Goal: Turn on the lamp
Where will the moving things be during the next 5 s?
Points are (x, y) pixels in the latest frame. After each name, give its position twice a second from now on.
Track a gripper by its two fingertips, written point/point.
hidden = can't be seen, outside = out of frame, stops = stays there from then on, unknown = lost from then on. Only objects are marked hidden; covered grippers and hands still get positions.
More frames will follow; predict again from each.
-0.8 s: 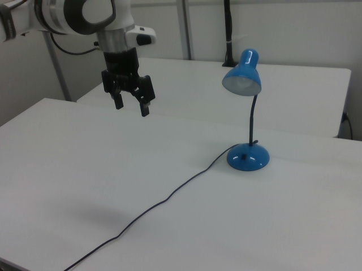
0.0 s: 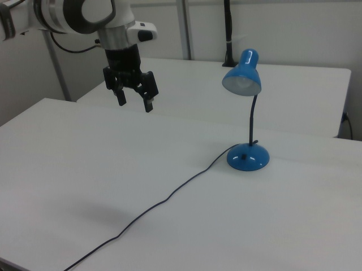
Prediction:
gripper: (149, 110)/(125, 105) (161, 121)/(152, 119) (209, 131)/(208, 131) (235, 152)/(235, 152) (243, 154)/(242, 154) (245, 153)/(245, 153) (246, 154)/(246, 154) (247, 153)/(246, 153) (232, 133)/(232, 133) (164, 127)/(159, 126) (141, 121)/(120, 115)

